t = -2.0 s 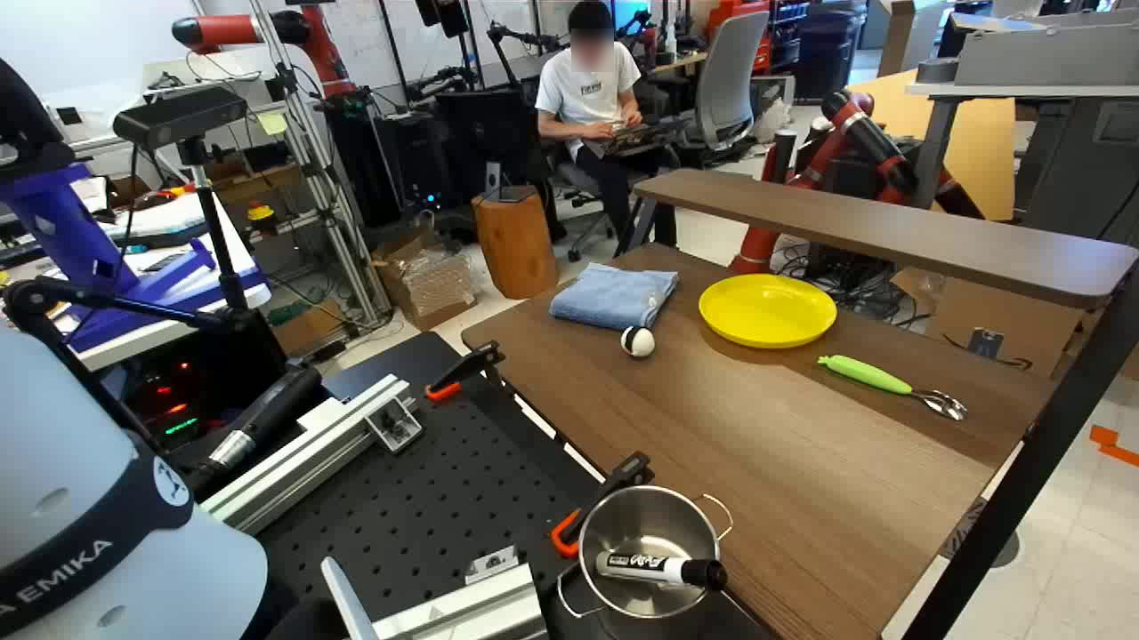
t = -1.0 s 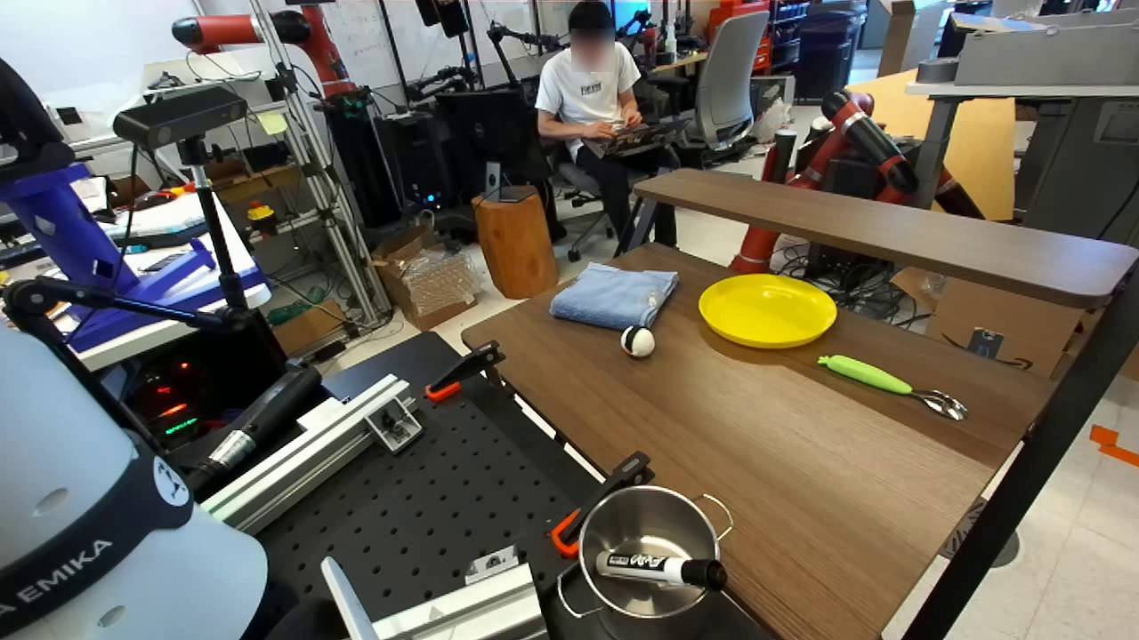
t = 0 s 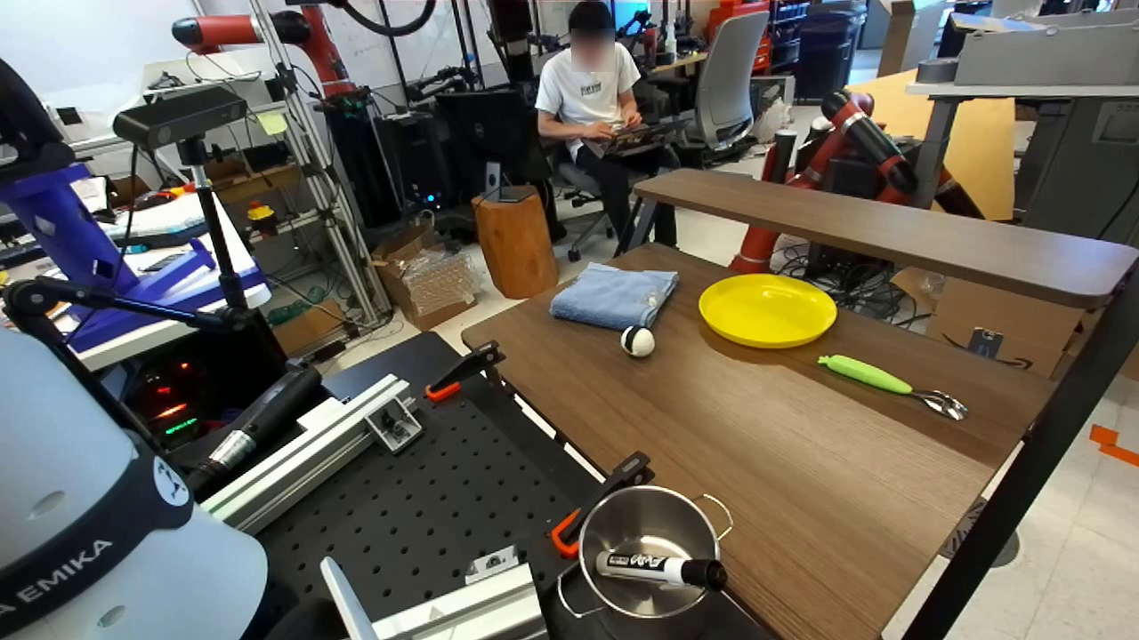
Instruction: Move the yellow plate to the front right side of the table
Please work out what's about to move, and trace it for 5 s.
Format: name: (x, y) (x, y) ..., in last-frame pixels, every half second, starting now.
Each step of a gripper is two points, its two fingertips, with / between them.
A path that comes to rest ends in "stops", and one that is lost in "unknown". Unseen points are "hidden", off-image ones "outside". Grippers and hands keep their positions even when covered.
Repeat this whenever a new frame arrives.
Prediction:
gripper: (525, 78)/(513, 46) (607, 121)/(599, 81) (677, 192)/(674, 148) (725, 239)/(728, 192) (749, 283)/(756, 237) (764, 325)/(774, 279) (761, 351)/(773, 306) (768, 358)/(782, 315) (773, 358)/(783, 330) (778, 347)/(779, 343) (777, 340)/(777, 338)

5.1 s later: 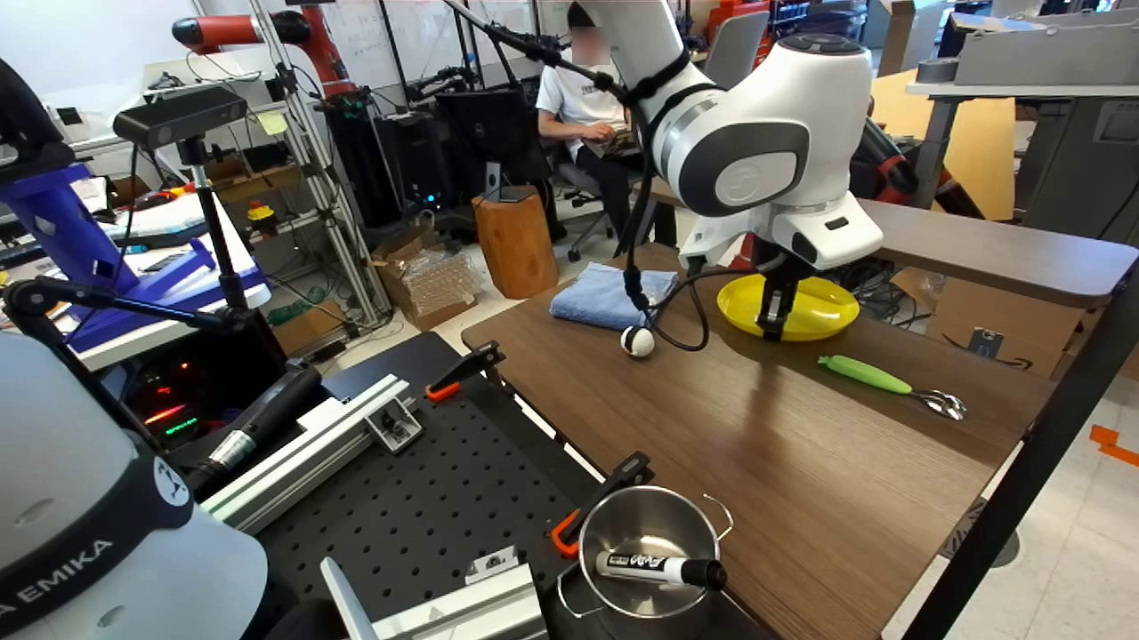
yellow plate: (788, 308) (755, 296) (748, 294) (764, 320) (760, 375) (776, 414) (790, 431) stops
gripper: (772, 338)/(772, 337) (744, 325)/(744, 323) (736, 324)/(736, 322) (767, 359)/(767, 356) (742, 423)/(743, 420) (760, 473)/(761, 470) (773, 498)/(775, 482) (772, 521)/(780, 458) (749, 520)/(760, 434) (770, 446)/(776, 353) (766, 450)/(773, 358)

